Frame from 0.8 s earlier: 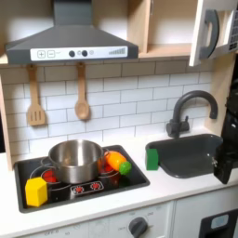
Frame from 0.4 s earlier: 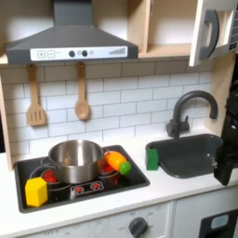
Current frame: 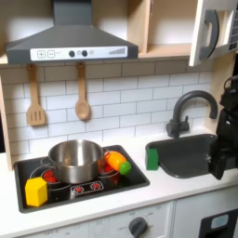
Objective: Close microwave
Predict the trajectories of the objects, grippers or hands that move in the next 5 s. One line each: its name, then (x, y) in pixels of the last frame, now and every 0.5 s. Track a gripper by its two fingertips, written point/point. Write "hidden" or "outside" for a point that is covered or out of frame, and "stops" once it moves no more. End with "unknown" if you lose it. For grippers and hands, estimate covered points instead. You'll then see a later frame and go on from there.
white microwave door: (216, 30) (216, 30) (216, 30) (216, 30) (216, 30) (216, 30) (214, 29) (208, 28) (203, 27) (198, 26) (195, 25)
gripper: (218, 177)/outside (217, 164)/outside (215, 153)/(236, 149) (210, 141)/(231, 137) (211, 130)/(232, 126) (209, 120)/(229, 117) (204, 114)/(224, 110) (191, 108)/(211, 104) (179, 99)/(198, 94) (169, 93)/(187, 88) (164, 87)/(181, 82)

